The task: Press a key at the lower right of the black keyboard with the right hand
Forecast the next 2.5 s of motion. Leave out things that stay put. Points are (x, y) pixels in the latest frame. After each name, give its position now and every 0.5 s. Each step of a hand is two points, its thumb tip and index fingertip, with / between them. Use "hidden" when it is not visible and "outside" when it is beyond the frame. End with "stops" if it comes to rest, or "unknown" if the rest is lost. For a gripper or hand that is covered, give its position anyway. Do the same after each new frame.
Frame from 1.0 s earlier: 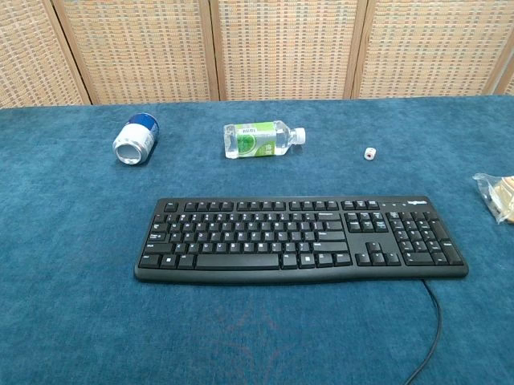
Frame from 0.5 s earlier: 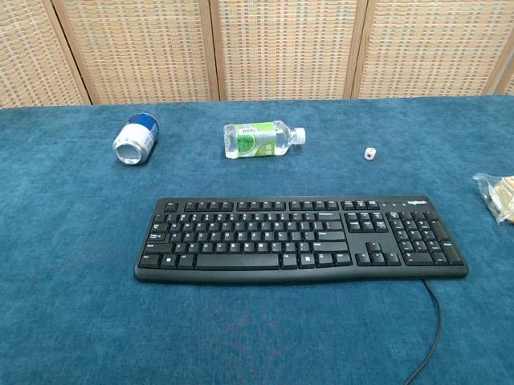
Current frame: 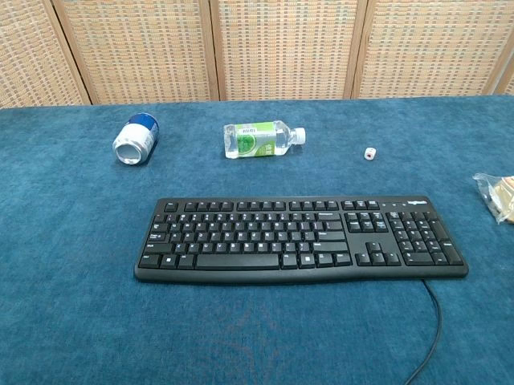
right robot hand: outside (512, 239)/(460, 206) (508, 275)/(437, 242) (492, 286)/(425, 253) (489, 288)/(423, 256) (487, 290)/(422, 257)

